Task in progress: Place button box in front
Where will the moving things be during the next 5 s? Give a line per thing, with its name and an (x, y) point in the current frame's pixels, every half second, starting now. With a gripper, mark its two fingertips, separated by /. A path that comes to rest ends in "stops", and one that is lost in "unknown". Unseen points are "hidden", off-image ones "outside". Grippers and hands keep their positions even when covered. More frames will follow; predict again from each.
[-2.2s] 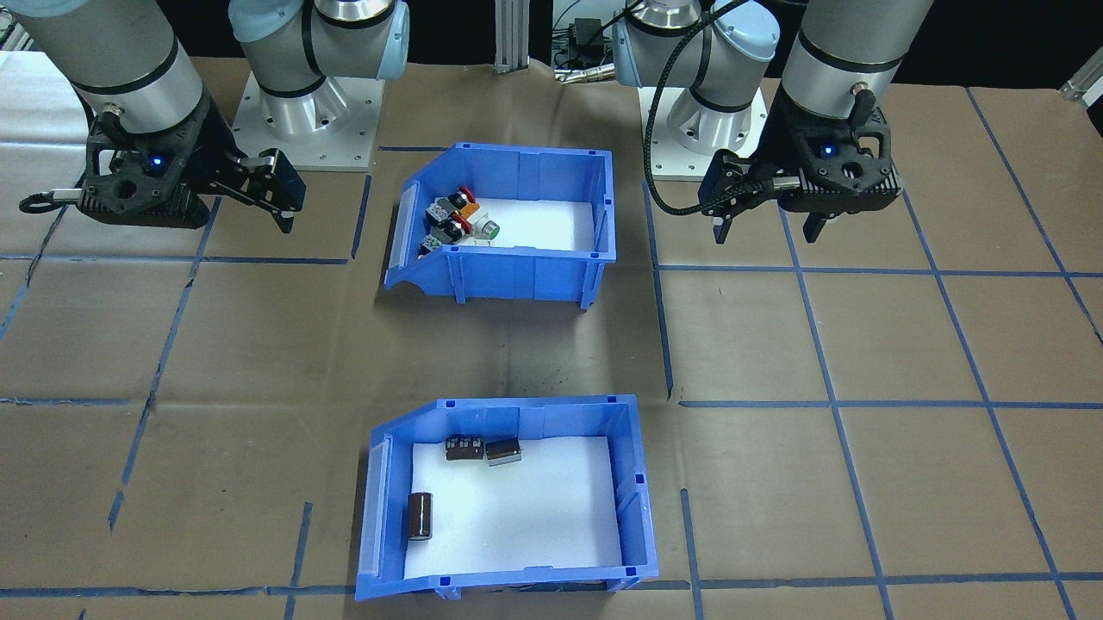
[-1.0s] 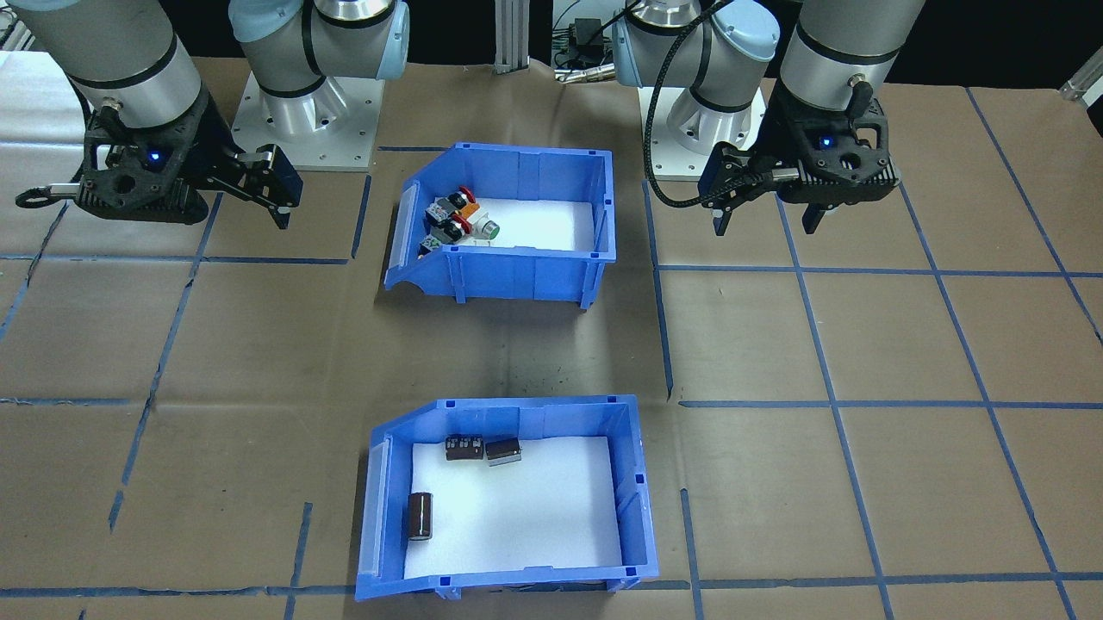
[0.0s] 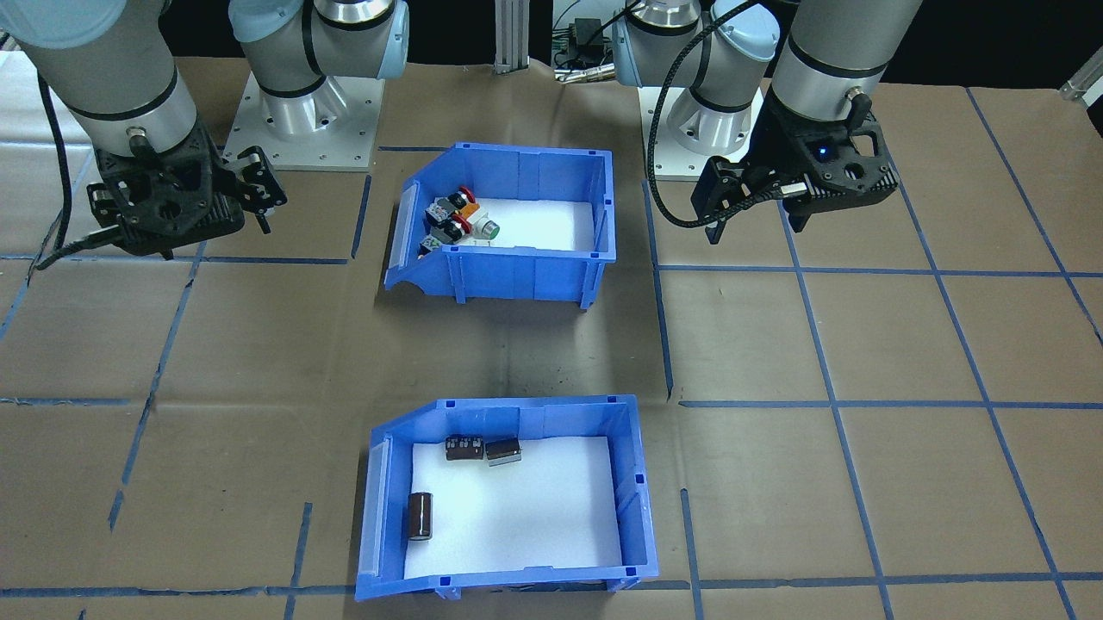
blue bin with buttons: (503, 224) (503, 224) (503, 224) (503, 224) (503, 224) (505, 226) (511, 232) (557, 263) (585, 307) (552, 383) (520, 459)
blue bin with dark capacitors: (507, 496) (507, 496) (507, 496) (507, 496) (507, 496) (507, 500) (507, 515) (393, 538) (284, 539) (224, 477) (164, 416)
left gripper: (265, 232)/(169, 257) (306, 344)/(281, 338) (350, 448)/(390, 414) (427, 454)/(453, 421) (504, 461)/(516, 429) (550, 466)/(552, 439) (523, 471)/(524, 455) (398, 494)/(402, 477) (280, 494)/(287, 477) (210, 425)/(216, 411) (140, 355)/(146, 345)
right gripper: (714, 243)/(798, 231) (659, 214)/(729, 192) (607, 187)/(661, 155) (579, 180)/(616, 153) (552, 174)/(571, 151) (535, 172)/(541, 155) (544, 182)/(548, 171) (571, 206)/(574, 196) (589, 245)/(591, 235) (574, 322)/(575, 310) (558, 399)/(560, 385)

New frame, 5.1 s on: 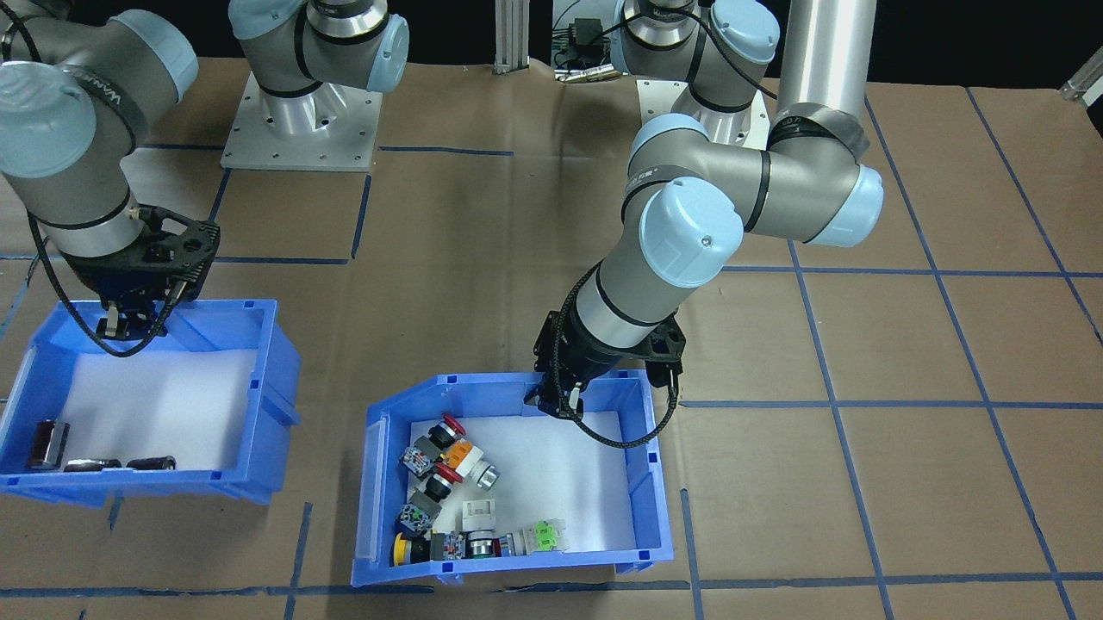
blue bin with buttons: (512, 477) (498, 481) (484, 486) stops
blue bin with dark capacitors: (150, 401) (172, 358) (195, 316) (224, 298) (253, 281) (291, 266) (349, 256) (407, 247) (450, 241) (452, 246) (453, 250)
left gripper: (124, 339)/(129, 329) (152, 298)/(156, 288) (179, 259)/(183, 249) (209, 240)/(212, 230) (238, 221)/(241, 211) (277, 206)/(280, 196) (339, 200)/(341, 189) (402, 193)/(403, 182) (449, 189)/(449, 177) (453, 193)/(455, 176) (437, 195)/(428, 178)
right gripper: (555, 417)/(557, 403) (539, 421)/(541, 407) (526, 423)/(530, 409) (556, 388)/(605, 370) (586, 352)/(679, 331) (617, 312)/(739, 291) (654, 261)/(765, 250) (690, 210)/(792, 209) (718, 172)/(813, 179) stops

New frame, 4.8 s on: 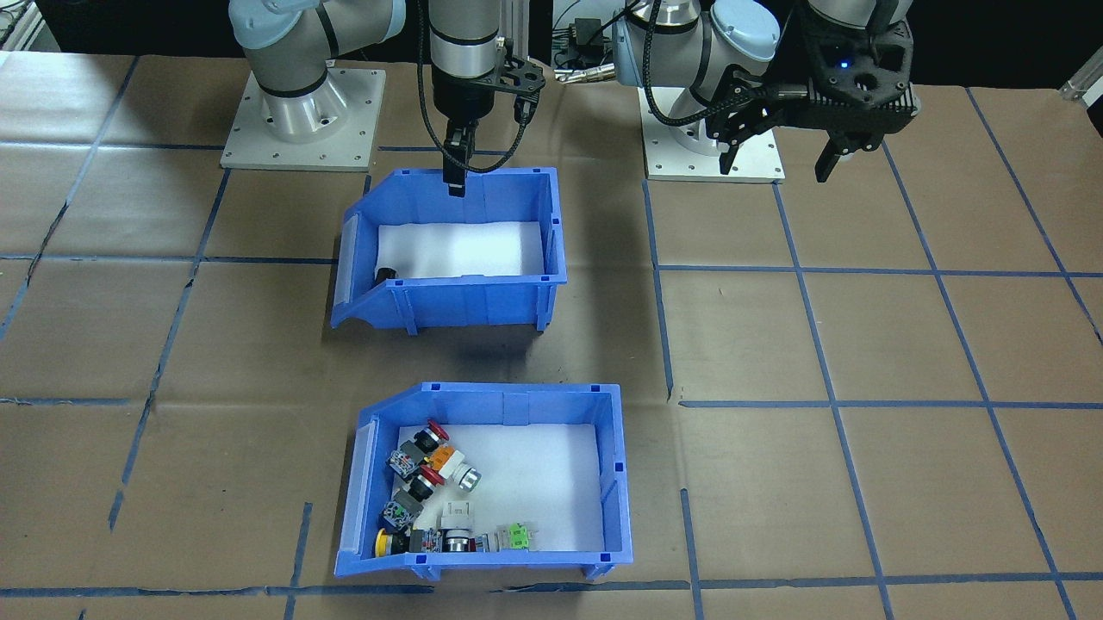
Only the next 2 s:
left gripper: (455, 196)/(458, 176) (398, 193)/(364, 184) (342, 189)/(270, 192) (296, 189)/(196, 199) (285, 204)/(187, 201)

